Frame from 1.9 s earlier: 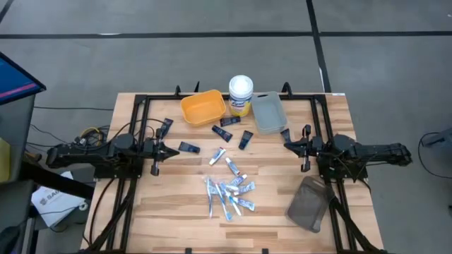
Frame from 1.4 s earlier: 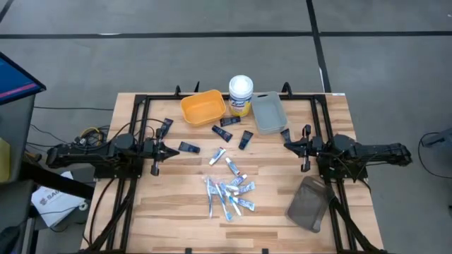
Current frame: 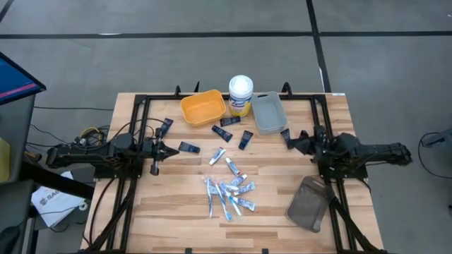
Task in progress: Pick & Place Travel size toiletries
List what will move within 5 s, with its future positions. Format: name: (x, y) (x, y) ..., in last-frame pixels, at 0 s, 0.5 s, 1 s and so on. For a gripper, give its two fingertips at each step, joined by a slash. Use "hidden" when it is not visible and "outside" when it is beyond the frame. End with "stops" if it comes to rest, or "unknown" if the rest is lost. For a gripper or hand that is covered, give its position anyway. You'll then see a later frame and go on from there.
dark navy tube: (287, 139) (287, 139) (287, 139) hidden hidden hidden hidden hidden hidden (314, 216) (314, 216)
robot's right gripper: (287, 140)/(287, 140) (293, 117)/(293, 117) (288, 134)/(296, 129) (285, 144)/(295, 139) (290, 148)/(293, 146) (296, 153)/(299, 152) (296, 181)/(298, 179) (311, 210)/(313, 208) (307, 213)/(317, 207) (272, 172)/(280, 164) (251, 149)/(247, 137)

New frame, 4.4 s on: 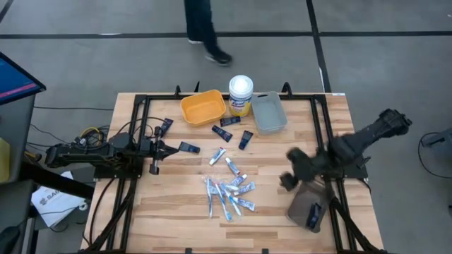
robot's left gripper: (179, 151)/(179, 151) (179, 151)/(179, 151) (179, 151)/(179, 151) (179, 151)/(179, 151) (178, 150)/(178, 150) (178, 150)/(178, 150) (178, 150)/(178, 150) (178, 150)/(178, 150) (170, 143)/(169, 145) (177, 116)/(181, 121) (163, 127)/(174, 133)
robot's right gripper: (279, 183)/(289, 177) (253, 151)/(251, 138) (247, 147)/(239, 138) (246, 150)/(239, 142) (244, 148)/(242, 144) (233, 139)/(233, 133) (275, 171)/(276, 164) (296, 205)/(299, 201) (295, 207)/(304, 197) stops

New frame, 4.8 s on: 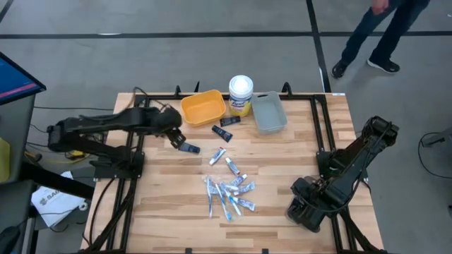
dark navy tube: hidden (165, 128) (166, 127) (167, 127) (177, 128) (188, 128) (201, 145) (208, 151) (215, 152) (238, 149) (293, 184)
robot's left gripper: (172, 125)/(179, 131) (161, 126)/(172, 131) (161, 134)/(172, 138) (163, 133)/(169, 134) (170, 136)/(174, 137) (186, 138)/(187, 138) (195, 156)/(192, 156) (204, 165)/(201, 164) (204, 165)/(201, 164) (204, 165)/(198, 165) (204, 166)/(199, 169)
robot's right gripper: (293, 207)/(304, 196) (294, 207)/(304, 195) (294, 207)/(304, 195) (294, 207)/(304, 195) (290, 203)/(300, 192) (265, 166)/(272, 153) (233, 142)/(235, 124) (219, 157)/(216, 138) (218, 153)/(217, 152) (244, 141)/(244, 140) (303, 182)/(303, 182)

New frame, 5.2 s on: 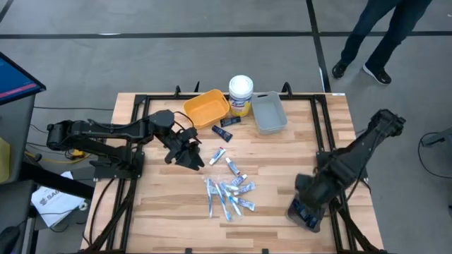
dark navy tube: (300, 207) hidden hidden hidden hidden hidden (309, 205) stops
dark navy tube: hidden (189, 147) (189, 147) (189, 147) (189, 147) (195, 135) (199, 112) (200, 106) (201, 103) (202, 105) (221, 108)
robot's left gripper: (203, 167)/(198, 170) (201, 162)/(198, 171) (192, 145)/(193, 157) (195, 144)/(196, 155) (194, 149)/(195, 153) (204, 136)/(205, 139) (202, 100)/(200, 101) (202, 96)/(199, 95) (201, 96)/(199, 95) (202, 97)/(199, 96) (206, 103)/(200, 103)
robot's right gripper: (310, 200)/(310, 200) (321, 199)/(323, 194) (316, 203)/(323, 188) (312, 202)/(318, 187) (310, 201)/(316, 187) (293, 194)/(300, 180) (246, 148)/(251, 132) (213, 124)/(217, 107) (205, 117)/(210, 102) (205, 112)/(205, 110) (219, 104)/(219, 104)

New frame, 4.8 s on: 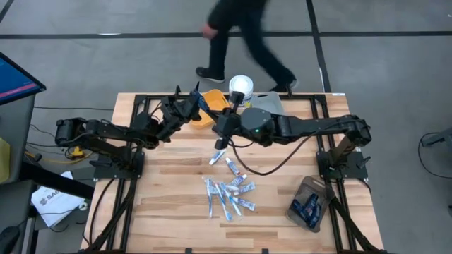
dark navy tube: (204, 106) (254, 113) hidden hidden hidden hidden hidden hidden hidden (299, 200) (299, 200)
dark navy tube: hidden (222, 133) (222, 133) (222, 133) (222, 133) (222, 133) hidden hidden (222, 138) (230, 127) (233, 123)
robot's left gripper: (204, 99)/(200, 98) (220, 125)/(218, 134) (218, 139)/(218, 151) (225, 137)/(225, 149) (223, 128)/(223, 139) (225, 129)/(224, 141) (224, 129)/(223, 141) (220, 139)/(218, 148) (219, 142)/(219, 146) (227, 129)/(227, 132) (233, 121)/(233, 125)
robot's right gripper: (208, 109)/(208, 109) (263, 119)/(263, 119) (302, 184)/(302, 184) (320, 202)/(320, 202) (318, 197)/(319, 197) (313, 204)/(320, 194) (312, 206)/(319, 194) (311, 206)/(319, 194) (309, 205)/(316, 194) (283, 160)/(293, 152) (251, 124)/(259, 119)

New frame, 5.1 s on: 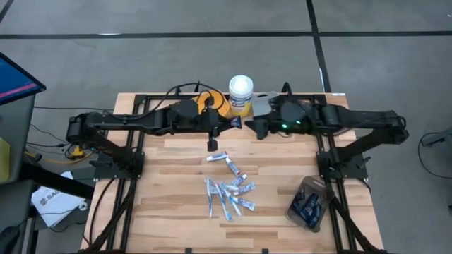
dark navy tube: (234, 123) (234, 123) (235, 123) hidden hidden hidden (307, 220) stops
robot's left gripper: (233, 122)/(234, 126) (233, 121)/(234, 125) (234, 121)/(234, 125) (230, 120)/(232, 135) (232, 129)/(234, 141) (226, 139)/(226, 152) (212, 149)/(213, 161) (210, 150)/(211, 161) (210, 153)/(210, 164) (210, 156)/(211, 160) (213, 140)/(213, 142)
robot's right gripper: (244, 123)/(252, 119) (233, 125)/(238, 122) (238, 124)/(238, 124) (283, 145)/(283, 145) (314, 188)/(314, 188) (321, 198)/(322, 197) (313, 200)/(327, 195) (313, 200)/(327, 194) (312, 200)/(327, 194) stops

